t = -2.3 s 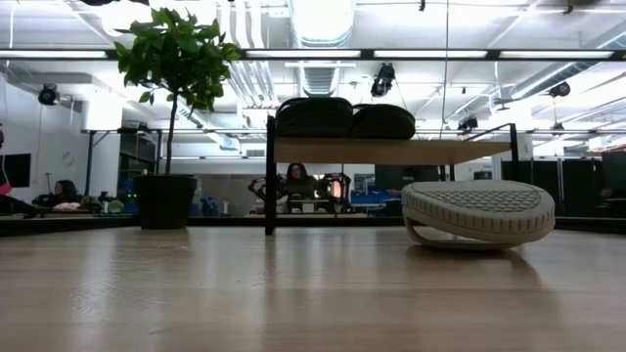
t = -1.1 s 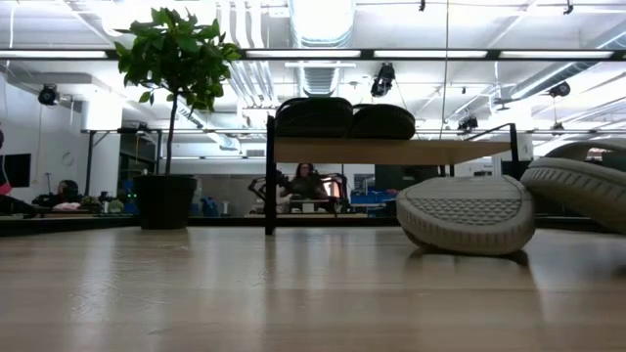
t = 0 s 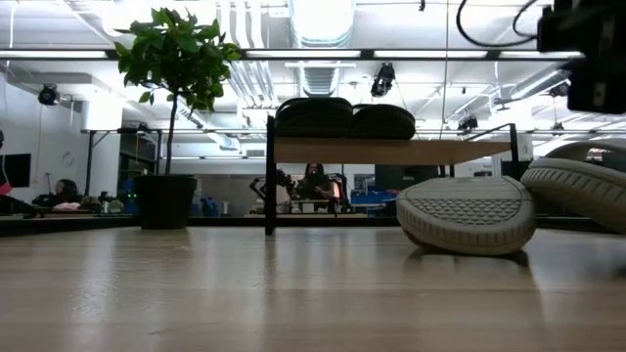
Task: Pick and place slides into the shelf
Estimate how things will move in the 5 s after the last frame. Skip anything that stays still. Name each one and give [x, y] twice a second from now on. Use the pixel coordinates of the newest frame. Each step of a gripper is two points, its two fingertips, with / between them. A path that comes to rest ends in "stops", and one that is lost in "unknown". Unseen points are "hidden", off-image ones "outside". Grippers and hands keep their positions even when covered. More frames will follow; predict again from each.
beige slide sandal: [466, 215] [466, 215] [466, 215] [466, 215] [466, 215] [466, 214] [464, 209] [460, 200] stops
beige slide sandal: [599, 184] [599, 184] [599, 184] [599, 184] [599, 184] [602, 189] [601, 185] [579, 100] [512, 55] [444, 9] hidden
robot's right gripper: [562, 33]/[559, 67] [612, 64]/[606, 103] [605, 94]/[599, 131] [607, 128]/[603, 161] [601, 125]/[596, 161] [605, 140]/[601, 173] [596, 163]/[596, 164] [576, 67]/[576, 68] outside outside outside

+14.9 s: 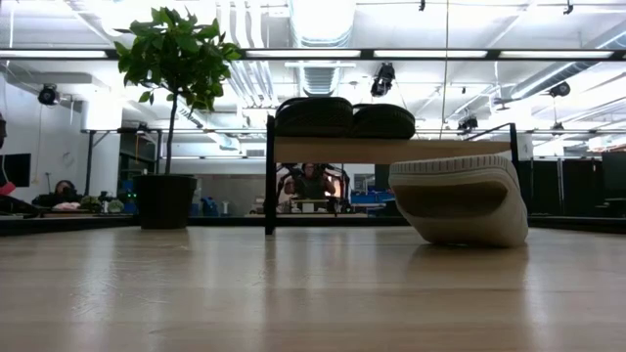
beige slide sandal: hidden hidden hidden [362, 0] [374, 9] [391, 23] [406, 39] [421, 54] [418, 66] [413, 73] [410, 84]
robot's left gripper: outside outside outside outside outside [389, 20]/[390, 16] [382, 29]/[383, 26] [419, 26]/[420, 23] [416, 49]/[417, 46] [410, 56]/[411, 53] [407, 67]/[408, 64]

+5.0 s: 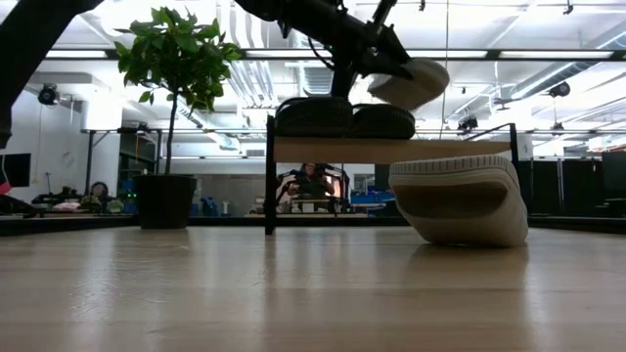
beige slide sandal: [410, 84] [410, 84] [416, 78] [425, 92] [432, 103] [434, 110] stops
robot's left gripper: [407, 67]/[408, 64] [408, 68]/[410, 64] [413, 62]/[415, 57] [410, 71]/[417, 51] [416, 57]/[423, 35] [423, 36]/[430, 11] outside outside outside [341, 10]/outside [337, 66]/[351, 28]
robot's right gripper: outside outside outside outside outside outside outside outside outside outside/[459, 2] outside

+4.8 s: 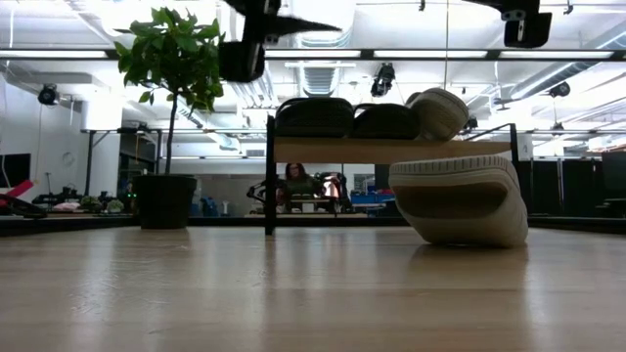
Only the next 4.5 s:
beige slide sandal: [460, 199] [460, 199] [460, 199] [460, 199] [465, 200] [475, 196] [486, 192] [474, 102] [462, 12] hidden
robot's left gripper: [342, 26]/outside [352, 107]/[365, 69] [389, 157]/[400, 115] [390, 178]/[403, 138] [398, 184]/[413, 148] [415, 172]/[430, 135] [463, 172]/[473, 144] [467, 96]/[469, 90] outside outside

